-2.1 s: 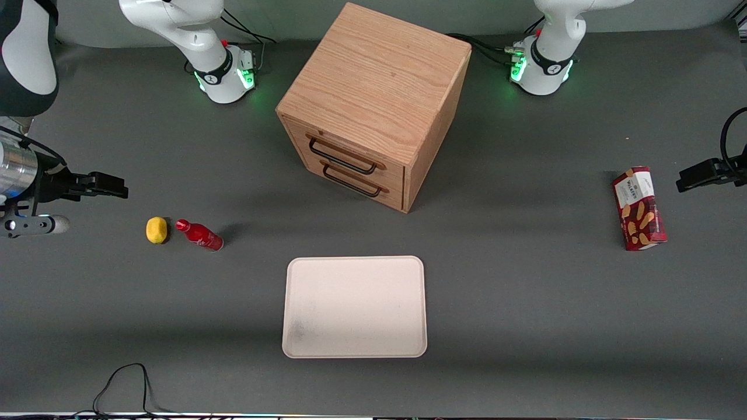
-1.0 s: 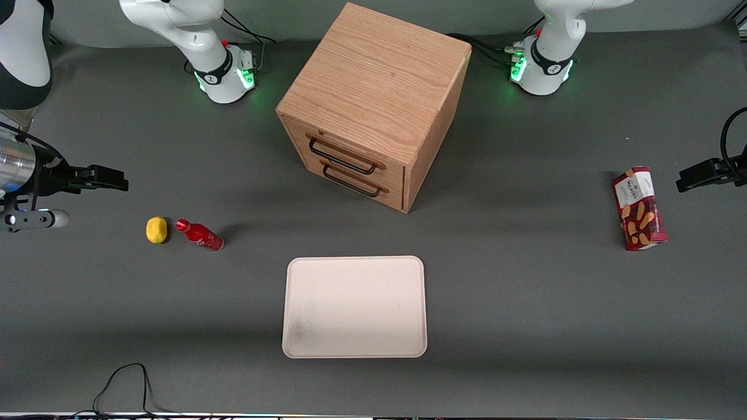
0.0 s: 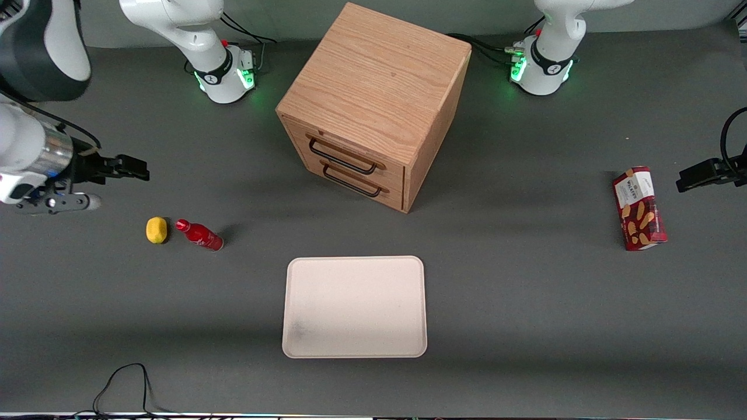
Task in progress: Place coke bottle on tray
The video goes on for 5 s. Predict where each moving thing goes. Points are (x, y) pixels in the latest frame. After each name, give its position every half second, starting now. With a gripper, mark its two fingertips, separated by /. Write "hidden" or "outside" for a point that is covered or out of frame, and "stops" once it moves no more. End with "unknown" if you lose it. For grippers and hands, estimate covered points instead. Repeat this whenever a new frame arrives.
red coke bottle: (202, 236) (202, 236) (202, 236) (202, 236) (202, 236) (199, 233) (176, 206) (167, 200) (188, 224) (248, 286) (279, 318)
gripper: (108, 181)/(148, 177) (138, 214)/(174, 211) (160, 223)/(192, 219) (171, 227)/(204, 222) (178, 229)/(203, 225) (186, 228)/(197, 227) (164, 207)/(176, 206) (110, 171)/(124, 170) (147, 210)/(161, 210) (230, 280)/(243, 283) (265, 311)/(276, 316)

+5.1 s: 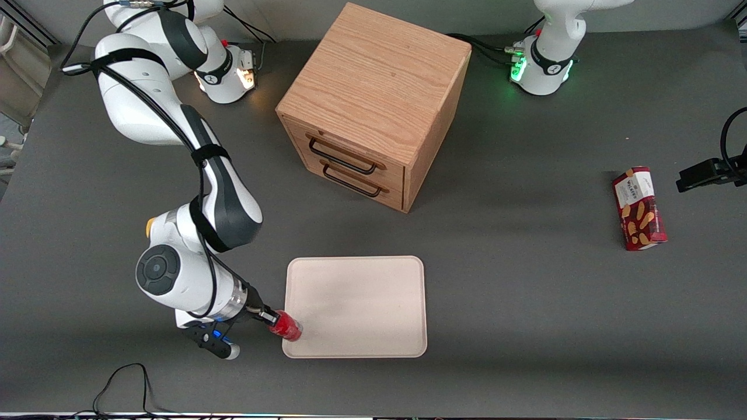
gripper: (268, 313)/(278, 319) (275, 314)/(285, 319) (279, 313)/(290, 318) (279, 310)/(296, 318) (270, 306)/(301, 321) (271, 306)/(301, 320) (280, 302)/(310, 318) (277, 294)/(309, 310) (226, 254)/(266, 266) (131, 209)/(175, 207) (74, 180)/(118, 175)

